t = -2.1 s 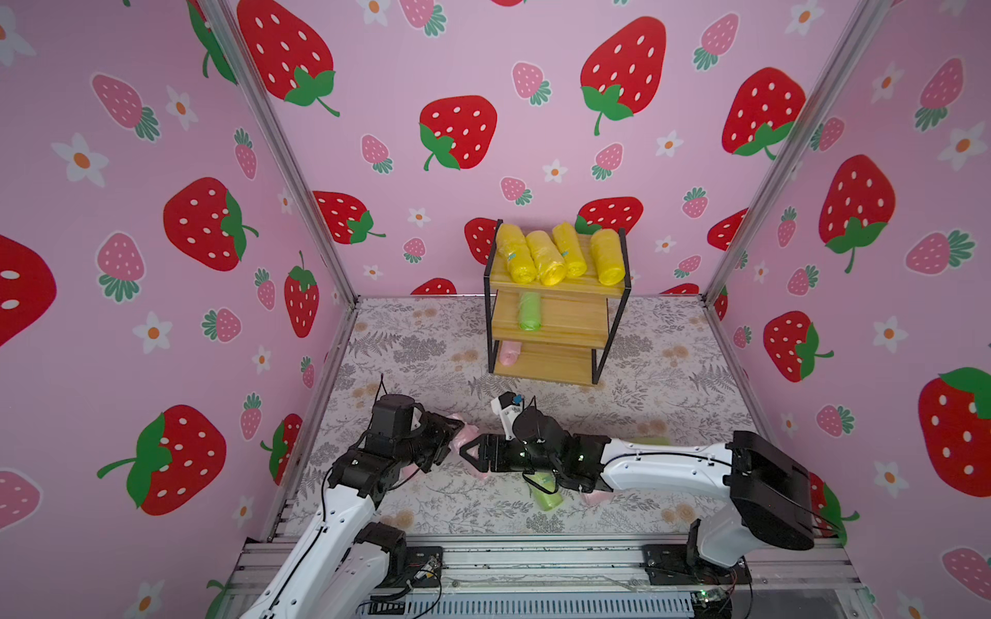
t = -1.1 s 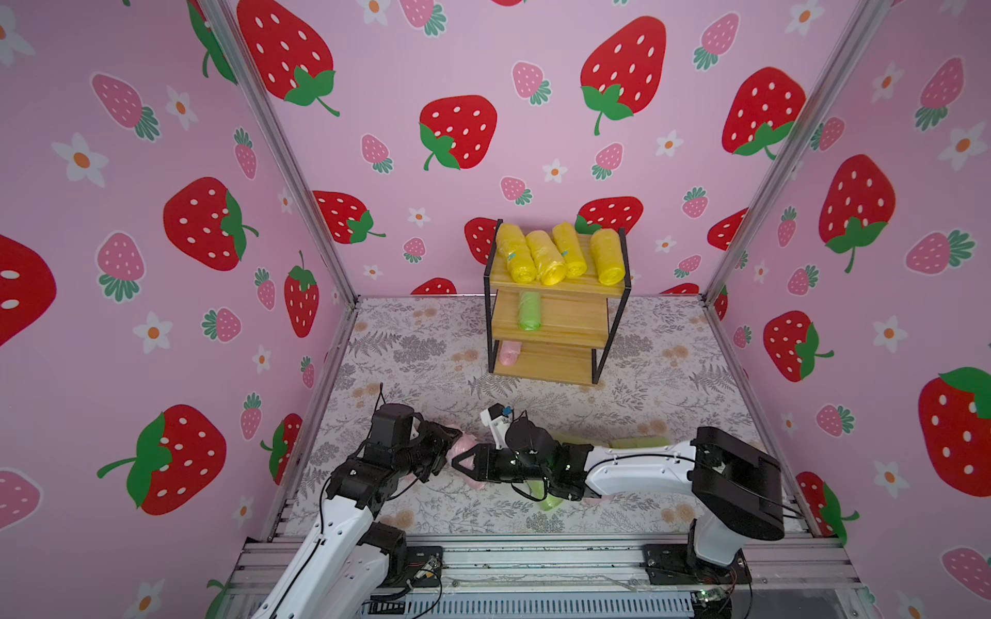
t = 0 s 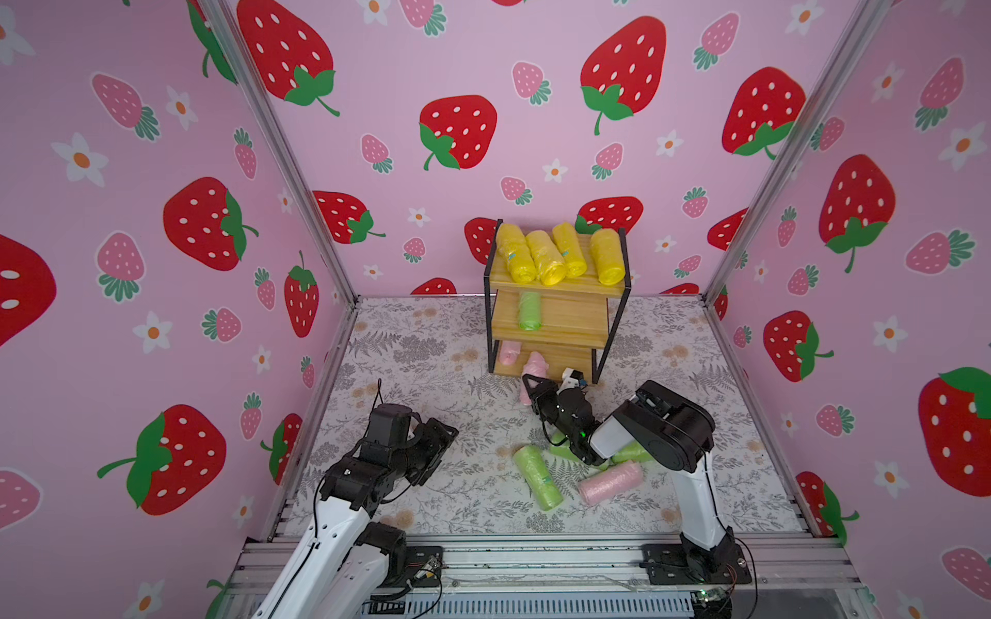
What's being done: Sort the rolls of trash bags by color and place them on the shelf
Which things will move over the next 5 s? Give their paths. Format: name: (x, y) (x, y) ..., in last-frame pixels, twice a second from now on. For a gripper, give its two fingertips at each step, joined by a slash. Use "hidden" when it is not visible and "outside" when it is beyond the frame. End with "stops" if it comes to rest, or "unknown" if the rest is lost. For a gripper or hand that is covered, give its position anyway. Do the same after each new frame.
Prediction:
pink trash bag roll: (533, 379) (540, 359) (543, 365) (540, 371) (539, 382) (535, 378) (538, 369) (539, 368) (539, 369) (540, 372) (544, 376)
robot's left gripper: (440, 458)/(457, 432) (441, 458)/(459, 433) (444, 458)/(461, 433) (446, 458)/(463, 433) (448, 459)/(465, 434) (448, 462)/(465, 436) (449, 465)/(466, 439) (448, 468)/(466, 443) (439, 472)/(459, 447) (413, 470)/(440, 446) (389, 452)/(417, 427)
robot's right gripper: (527, 376)/(528, 382) (538, 343)/(538, 356) (539, 353)/(539, 372) (533, 362)/(536, 387) (529, 374)/(539, 403) (533, 387)/(537, 397) (537, 366)/(542, 385) (535, 374)/(543, 394) (528, 398)/(536, 412) (540, 381)/(545, 394) (549, 375)/(557, 393)

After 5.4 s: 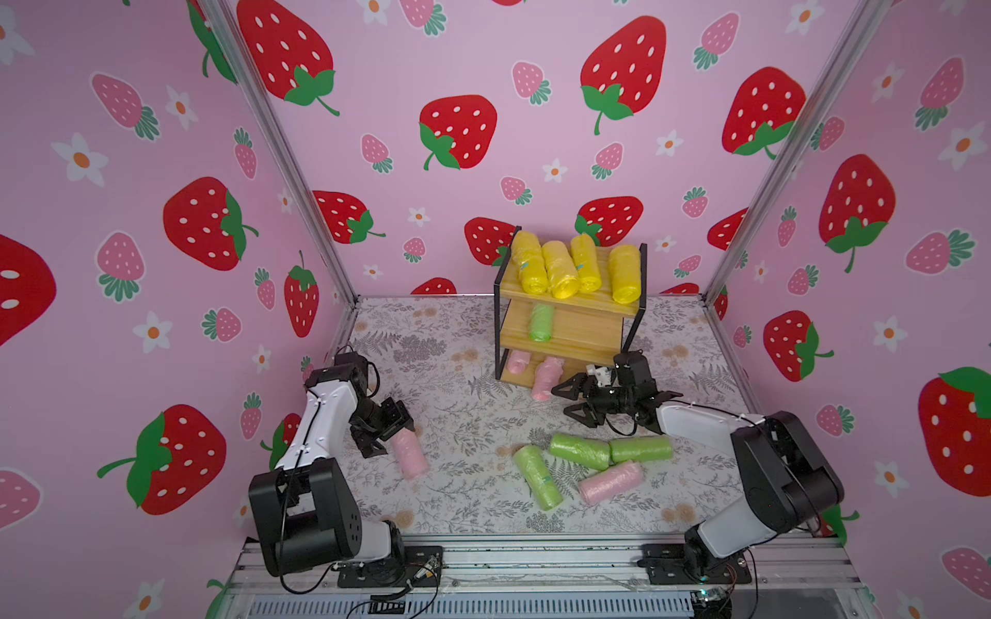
pink trash bag roll: (406, 452) (406, 452) (406, 452) (406, 452) (406, 452) (412, 450) (423, 443) (443, 446) (449, 445) (456, 444) (466, 445)
robot's left gripper: (388, 451)/(415, 429) (396, 455)/(421, 434) (399, 457)/(423, 436) (393, 454)/(418, 434) (390, 452)/(413, 435) (402, 453)/(423, 439) (417, 445)/(428, 435) (435, 440)/(442, 429) (446, 435)/(450, 423) (451, 447)/(453, 434) (451, 447)/(453, 434)
robot's right gripper: (553, 390)/(564, 409) (560, 382)/(571, 401) (561, 395)/(571, 414) (549, 423)/(564, 438) (563, 431)/(582, 443) (575, 435)/(595, 448) (587, 435)/(608, 450) (573, 443)/(597, 457) (506, 451)/(532, 458) (457, 444)/(480, 456) (452, 453)/(465, 462)

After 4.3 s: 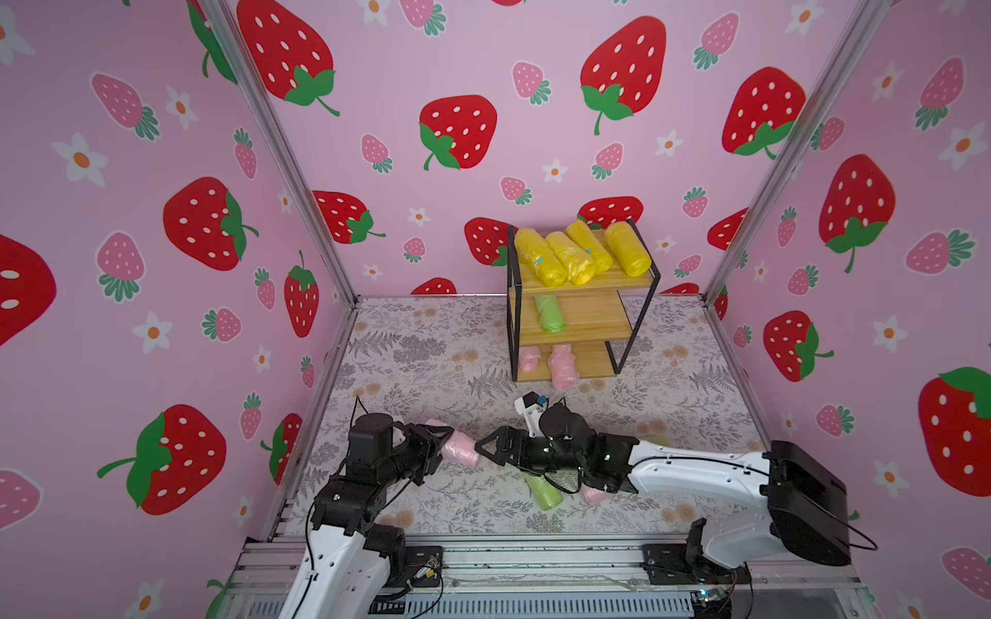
pink trash bag roll: (452, 444) (462, 445) (472, 445) (482, 446) (565, 388) (592, 373) (590, 366) (585, 357) stops
robot's left gripper: (450, 443)/(453, 430) (451, 447)/(453, 434) (451, 448)/(453, 434) (448, 461)/(456, 423) (448, 463)/(459, 424) (450, 465)/(462, 427) stops
robot's right gripper: (473, 445)/(498, 455) (451, 450)/(469, 461) (456, 455)/(464, 461) (486, 453)/(493, 459) (569, 384)/(571, 393) (590, 377)/(590, 388) (595, 363)/(595, 374) (583, 348)/(583, 366) (582, 352)/(583, 373) (588, 366)/(591, 388) (591, 375)/(592, 381)

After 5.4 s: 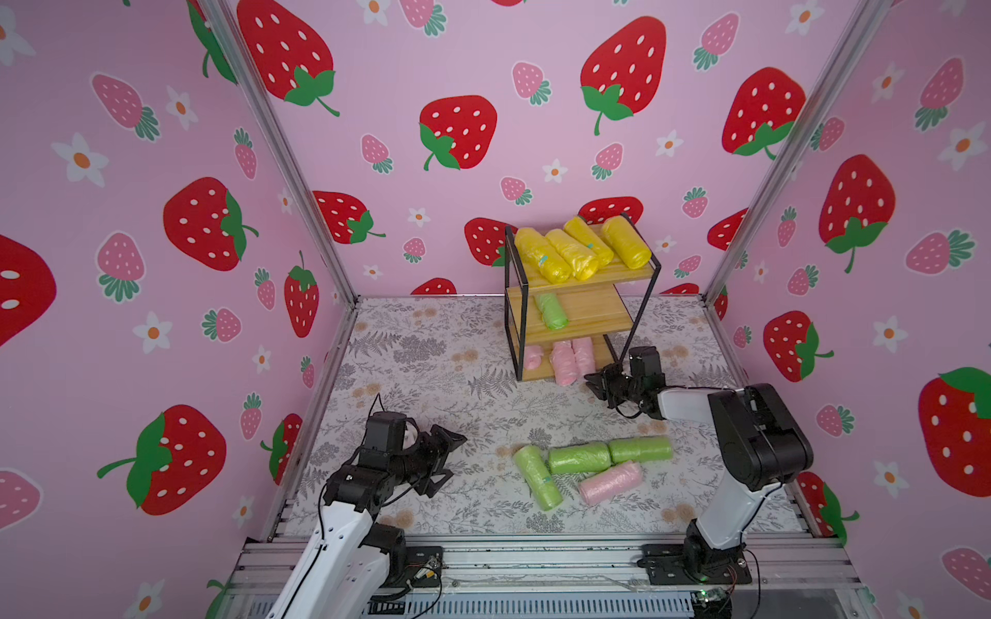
robot's left gripper: (452, 471)/(466, 439) (452, 472)/(466, 440) (452, 473)/(466, 440) (452, 469)/(466, 436) (451, 473)/(469, 439) (472, 486)/(498, 457) (493, 477)/(526, 455) (509, 469)/(542, 452) (517, 472)/(543, 460) (528, 468)/(539, 464) (511, 455)/(521, 450)
robot's right gripper: (588, 375)/(589, 381) (588, 366)/(589, 373) (567, 372)/(568, 379) (564, 359)/(566, 370) (572, 372)/(576, 389) (589, 392)/(601, 406) (604, 429)/(621, 443) (602, 436)/(619, 451) (600, 440)/(617, 455) (602, 440)/(620, 455) (605, 447)/(623, 461)

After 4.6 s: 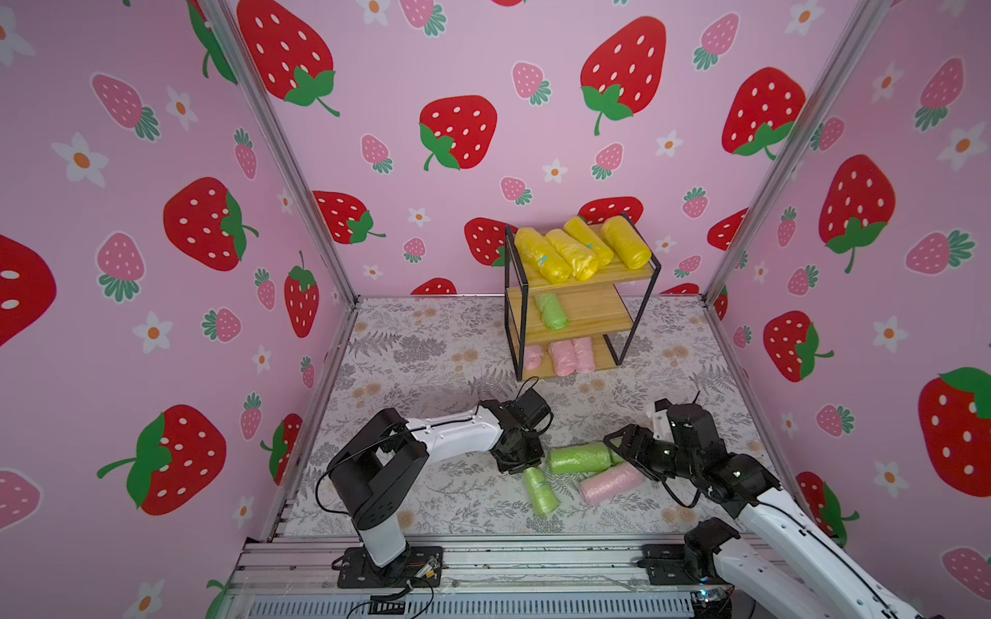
green trash bag roll: (536, 481) (521, 473) (531, 469) (534, 469) (537, 461) (537, 459) (537, 459) (545, 451) (570, 399) (583, 319) (578, 308)
robot's left gripper: (526, 469)/(537, 465) (510, 453)/(520, 449) (514, 453)/(524, 447) (521, 453)/(529, 447) (525, 447)/(532, 439) (522, 442)/(527, 434) (521, 443)/(526, 435) (517, 447)/(524, 437) (507, 451)/(532, 423) (505, 453)/(530, 426) (506, 461)/(533, 434)
robot's right gripper: (602, 439)/(620, 454) (604, 448)/(623, 461) (591, 457)/(613, 469) (573, 466)/(597, 476) (554, 456)/(578, 466) (523, 474)/(549, 480) (532, 466)/(549, 472) (534, 472)/(542, 475) (585, 407)/(590, 414) (585, 325)/(587, 334) (576, 302)/(578, 311)

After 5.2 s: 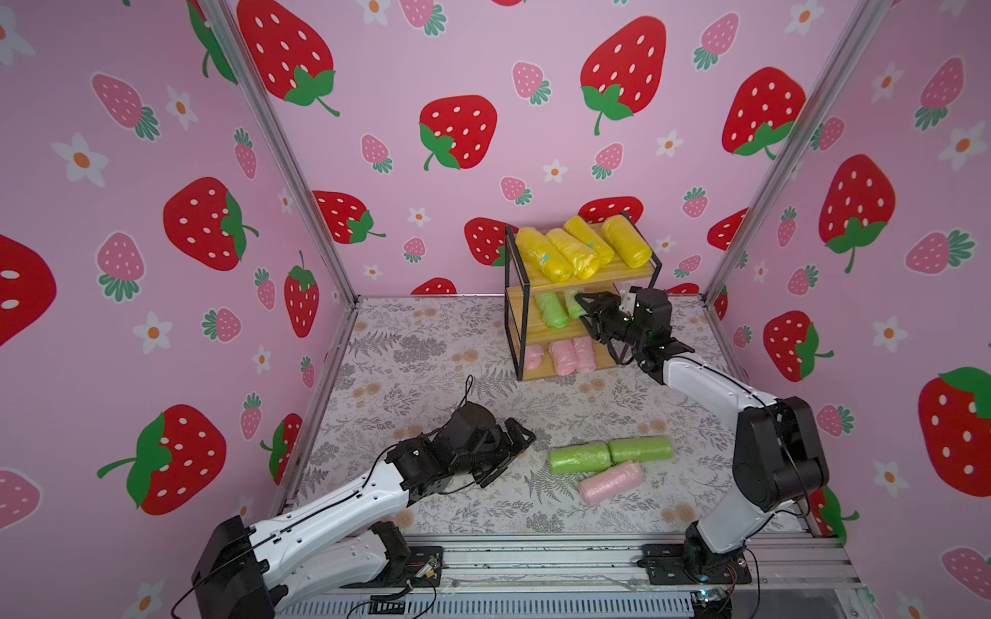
green trash bag roll: (579, 460) (579, 460) (579, 460) (579, 460) (579, 460) (585, 458) (593, 455) (599, 446) (601, 435) (584, 438) (573, 439)
robot's left gripper: (507, 464)/(535, 438) (510, 467)/(539, 441) (532, 489)/(552, 452) (562, 481)/(576, 443) (566, 477)/(579, 443) (581, 470)/(588, 454) (594, 460)/(599, 447) (600, 459)/(607, 448) (594, 444)/(604, 437) (578, 447)/(589, 443) (565, 446)/(576, 443)
robot's right gripper: (578, 296)/(580, 311) (581, 306)/(586, 325) (597, 364)/(616, 383) (616, 414)/(641, 427) (624, 429)/(649, 443) (634, 440)/(658, 454) (666, 478)/(691, 489) (656, 473)/(678, 487) (633, 456)/(647, 475) (610, 443)/(626, 461) (586, 443)/(600, 454)

